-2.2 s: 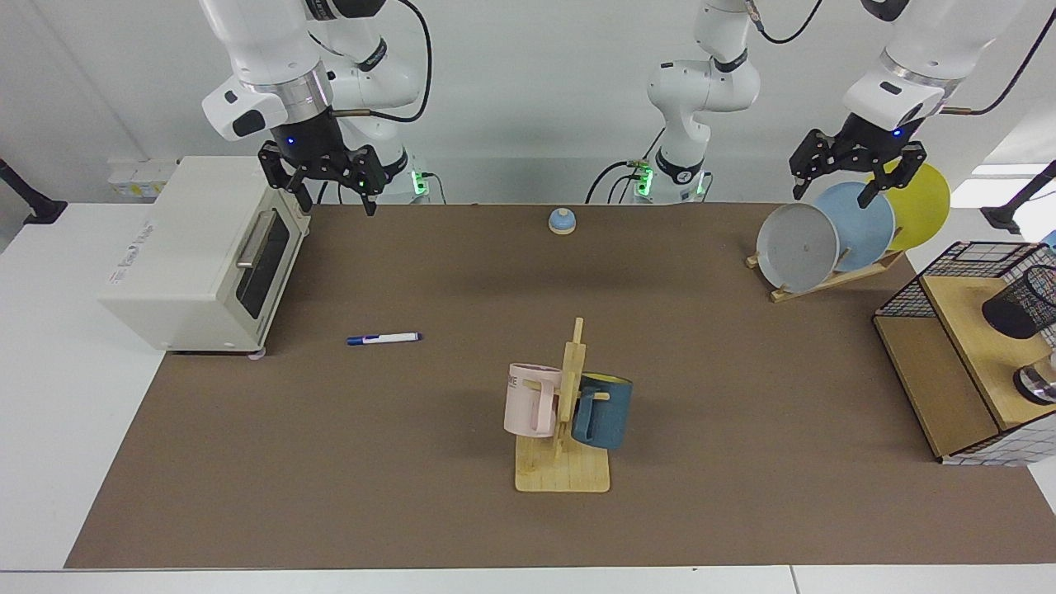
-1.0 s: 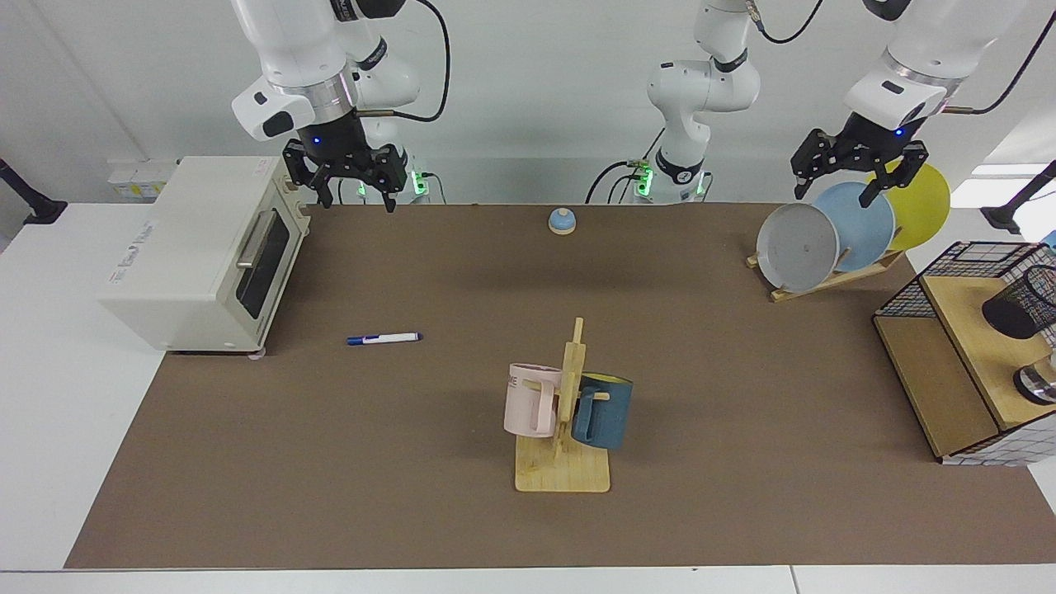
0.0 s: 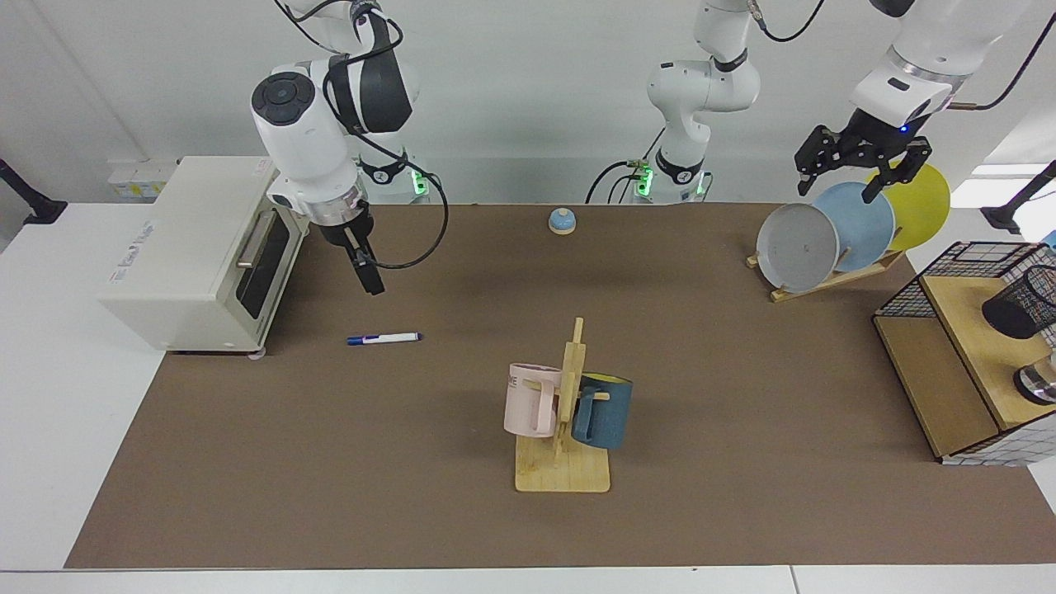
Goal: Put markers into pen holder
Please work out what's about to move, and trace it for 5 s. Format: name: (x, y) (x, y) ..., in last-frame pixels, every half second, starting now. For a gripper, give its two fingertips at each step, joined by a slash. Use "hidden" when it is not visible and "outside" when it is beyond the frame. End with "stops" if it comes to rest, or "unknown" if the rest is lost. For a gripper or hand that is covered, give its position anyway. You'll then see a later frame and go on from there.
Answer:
white marker with blue cap: (384, 338) (384, 338) (384, 338) (384, 338) (384, 338) (385, 338) (387, 328) (398, 289) (453, 237) (521, 210) (564, 209)
robot's left gripper: (803, 192)/(863, 198) (795, 190)/(855, 197) (790, 186)/(849, 194) (787, 185)/(846, 194) (785, 185)/(844, 194) (785, 185)/(844, 194) (785, 185)/(844, 194) (776, 185)/(835, 194) (764, 184)/(823, 195) (699, 172)/(753, 197) (670, 174)/(703, 210)
robot's right gripper: (364, 252)/(378, 290) (367, 274)/(374, 314) (376, 308)/(380, 345) (377, 320)/(380, 356) (374, 323)/(376, 355) (374, 336)/(375, 346) (375, 334)/(375, 340) (388, 294)/(389, 301) (428, 239)/(430, 245) (509, 212)/(511, 218) (559, 216)/(563, 221)

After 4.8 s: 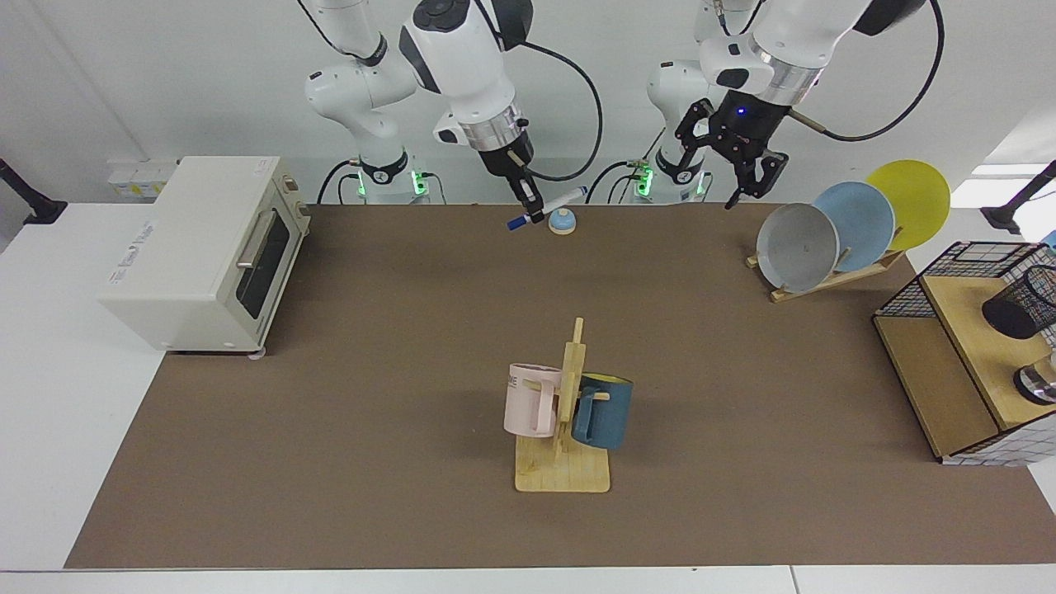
white marker with blue cap: (546, 208) (576, 211) (573, 216) (573, 219) (573, 219) (574, 219) (574, 219) (577, 221) (605, 230) (647, 237) (676, 234)
robot's left gripper: (684, 171)/(728, 205) (632, 179)/(658, 214) (609, 185)/(628, 215) (586, 195)/(602, 220) (587, 202)/(598, 219) (590, 208)/(596, 217) (591, 210)/(596, 217) (594, 212)/(599, 220) (615, 219)/(621, 226) (661, 225)/(669, 232) (691, 219)/(700, 225)
robot's right gripper: (535, 214)/(538, 219) (564, 216)/(568, 220) (561, 219)/(566, 224) (563, 225)/(568, 230) (563, 226)/(568, 231) (564, 225)/(569, 230) (564, 226)/(569, 230) (559, 223)/(569, 232) (505, 206)/(540, 229) (415, 198)/(466, 209) (327, 204)/(386, 203)

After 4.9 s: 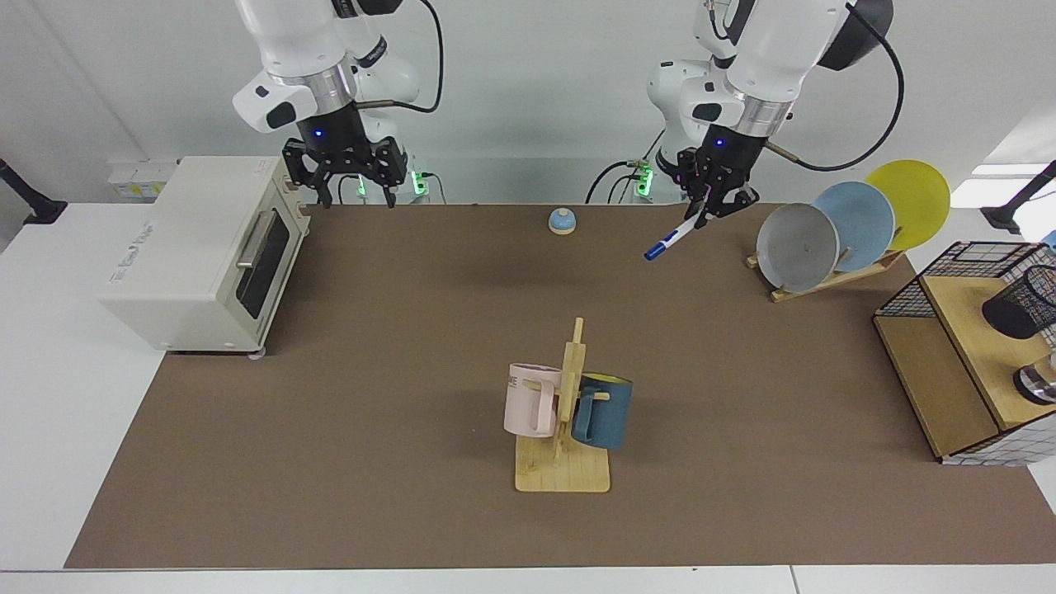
white marker with blue cap: (675, 234) (688, 234) (696, 231) (701, 227) (717, 225) (787, 218) (917, 207) (1015, 186) hidden hidden hidden
robot's left gripper: (689, 219)/(698, 226) (701, 217)/(710, 223) (713, 214)/(721, 220) (714, 211)/(722, 217) (718, 210)/(727, 216) (785, 197)/(796, 202) (935, 181)/(946, 187) (1045, 154)/outside outside outside outside
robot's right gripper: (336, 205)/(394, 205) (302, 202)/(361, 200) stops

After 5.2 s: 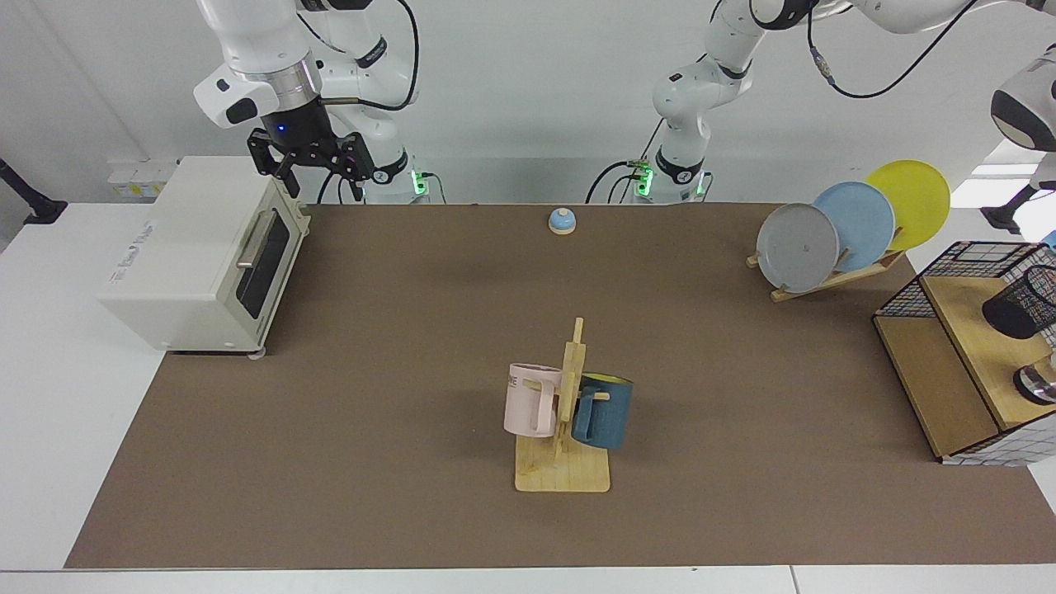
white marker with blue cap: hidden hidden (1049, 295) (1039, 300) (1035, 301) (1032, 302) stops
robot's left gripper: outside outside outside outside outside (1054, 291)/outside (1048, 289)/(1054, 298) (1042, 289)/(1048, 298) (1044, 270)/outside (1054, 247)/outside (1004, 212)/outside

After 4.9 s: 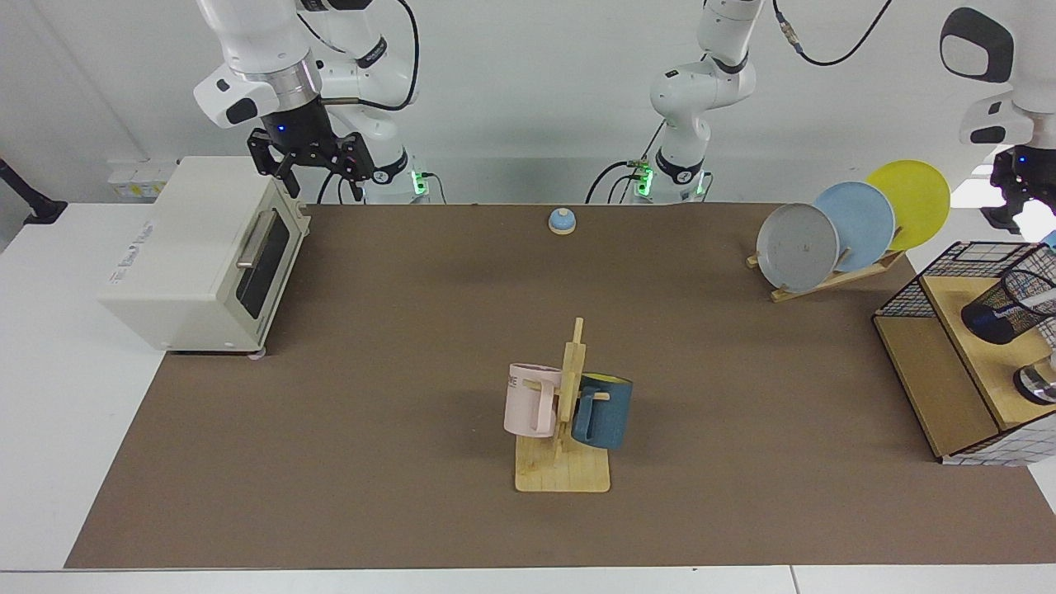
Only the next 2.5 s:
robot's left gripper: (1016, 216)/outside (860, 211)/(925, 234) (808, 202)/(871, 216) (788, 202)/(849, 210) (789, 202)/(850, 210) (790, 181)/(851, 188)

